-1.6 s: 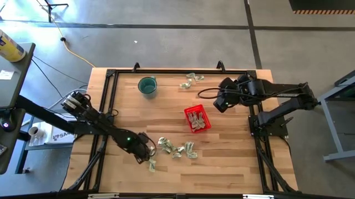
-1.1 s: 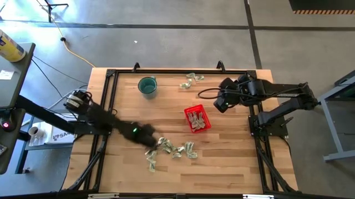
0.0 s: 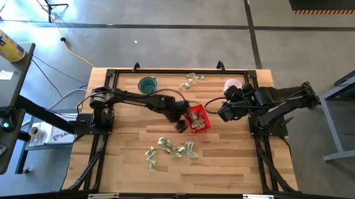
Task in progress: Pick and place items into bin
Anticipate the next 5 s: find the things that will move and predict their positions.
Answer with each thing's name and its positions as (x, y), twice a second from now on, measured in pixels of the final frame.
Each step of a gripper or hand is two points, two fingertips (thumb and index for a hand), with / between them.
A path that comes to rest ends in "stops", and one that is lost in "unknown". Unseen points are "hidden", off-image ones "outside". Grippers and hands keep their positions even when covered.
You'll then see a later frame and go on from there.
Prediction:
pale green wrapped candy: (192, 155) (192, 155) (192, 155) (192, 155) (192, 155) (192, 155) (192, 155) hidden hidden (196, 124) (196, 124)
robot's left gripper: (177, 119)/(183, 128) (149, 139)/(155, 147) (146, 149)/(153, 155) (132, 138)/(140, 141) (133, 141)/(140, 145) (132, 142)/(139, 146) (131, 143)/(138, 147) (132, 143)/(139, 148) (134, 143)/(141, 147) (146, 150)/(154, 153) (148, 149)/(151, 151)
robot's right gripper: (223, 101)/(230, 95) (207, 119)/(208, 110) (196, 133)/(195, 125) (195, 130)/(195, 123) (205, 147)/(204, 139) (197, 160)/(195, 152) (192, 158)/(191, 152) (196, 151)/(196, 150) (198, 127)/(200, 124) (203, 132)/(208, 122) (203, 129)/(208, 120)

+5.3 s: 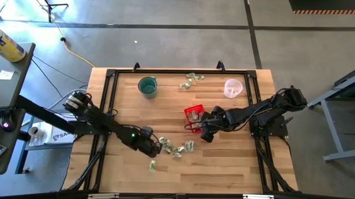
pale green wrapped candy: hidden (153, 151) (153, 151) hidden hidden hidden (161, 138) (183, 124) (196, 116) stops
robot's left gripper: (152, 145)/(153, 145) (174, 125)/(175, 126) (192, 113)/(195, 115) (169, 131)/(175, 137) (146, 147)/(156, 150) (147, 150)/(156, 153) (153, 142)/(154, 142) (193, 120)/(194, 121) (175, 128)/(181, 133) (151, 151)/(159, 155) (151, 156)/(159, 157)
robot's right gripper: (203, 129)/(208, 120) (209, 117)/(215, 109) (215, 115)/(221, 108) (215, 119)/(219, 111) (213, 114)/(218, 107) (211, 118)/(216, 110) (213, 115)/(217, 107) (221, 112)/(227, 105) (221, 116)/(226, 108) (213, 120)/(218, 113) (197, 90)/(202, 83)

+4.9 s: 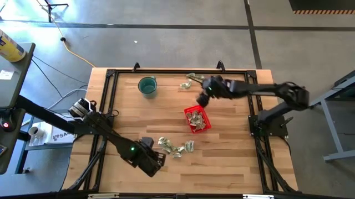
pale green wrapped candy: (199, 78) hidden (198, 79) hidden (196, 78) hidden hidden hidden hidden (196, 114) (196, 114)
robot's left gripper: (150, 156)/(157, 158) (156, 138)/(163, 139) (134, 119)/(141, 120) (124, 105)/(131, 106) (122, 96)/(127, 97) (119, 92)/(124, 92) (119, 92)/(124, 93) (120, 93)/(126, 94) (127, 103)/(132, 107) (127, 106)/(133, 109) (137, 128)/(142, 131)
robot's right gripper: (199, 95)/(204, 88) (199, 81)/(203, 75) (202, 80)/(203, 74) (200, 80)/(200, 76) (199, 82)/(200, 78) (200, 79)/(201, 76) (201, 79)/(201, 79) (198, 103)/(198, 103) (196, 114)/(197, 112) (192, 96)/(196, 87) (194, 101)/(198, 92)

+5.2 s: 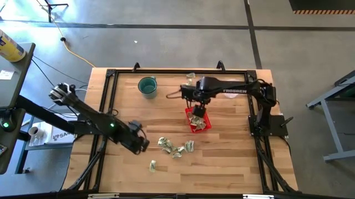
pale green wrapped candy: (153, 166) hidden hidden hidden hidden hidden (188, 112) (200, 117) stops
pale green wrapped candy: (163, 142) (163, 142) (163, 142) (163, 142) (163, 142) hidden (164, 132) stops
robot's left gripper: (138, 140)/(144, 143) (148, 164)/(155, 165) (146, 166)/(153, 167) (148, 165)/(154, 165) (153, 154)/(154, 154) (165, 127)/(166, 127) (186, 113)/(187, 114) (193, 118)/(196, 120) (168, 120)/(174, 126) (147, 130)/(154, 134) (140, 136)/(148, 138)
robot's right gripper: (201, 107)/(206, 97) (208, 106)/(210, 95) (205, 106)/(207, 95) (205, 106)/(207, 95) (207, 102)/(210, 91) (227, 96)/(234, 90) (232, 118)/(237, 114) (230, 112)/(235, 107) (212, 105)/(218, 100) (197, 83)/(204, 80) (189, 77)/(196, 75)

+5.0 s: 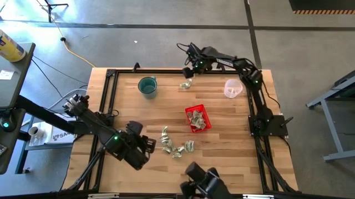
pale green wrapped candy: (191, 76) (191, 76) (191, 76) (189, 77) (190, 81) (189, 85) (192, 99) (196, 115) (197, 122) stops
hand on the right: outside (191, 189)/(204, 183) (192, 187)/(204, 181) (192, 188)/(204, 182) (200, 193)/(209, 187) outside outside outside outside (206, 197)/(214, 192) (204, 197)/(211, 191)
robot's right gripper: (189, 77)/(196, 75) (190, 76)/(197, 75) (189, 74)/(195, 73) (189, 77)/(194, 77) (191, 78)/(191, 78) (198, 85)/(198, 85) (201, 113)/(201, 113) (196, 116)/(197, 108) (192, 89)/(197, 81) (190, 90)/(195, 83) (189, 91)/(194, 85)

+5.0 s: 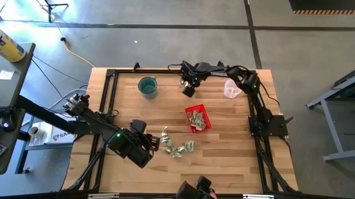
pale green wrapped candy: (164, 132) (164, 132) (164, 132) (164, 132) (164, 132) (164, 132) hidden hidden hidden hidden (196, 120)
pale green wrapped candy: (185, 83) (185, 83) hidden hidden hidden (194, 117) (194, 117) (194, 117) (194, 117) hidden (194, 117)
robot's left gripper: (146, 135)/(153, 137) (145, 135)/(152, 136) (146, 134)/(152, 136) (151, 134)/(157, 136) (155, 133)/(161, 135) (161, 128)/(167, 130) (160, 130)/(166, 132) (168, 129)/(169, 129) (196, 115)/(197, 116) (193, 112)/(198, 116) (176, 97)/(182, 100)
robot's right gripper: (189, 91)/(194, 85) (189, 89)/(190, 88) (191, 91)/(191, 91) (194, 115)/(195, 113) (202, 113)/(205, 103) (212, 105)/(217, 95) (213, 105)/(219, 94) (217, 102)/(223, 92) (229, 98)/(237, 89) (230, 108)/(238, 100) (224, 107)/(231, 99)

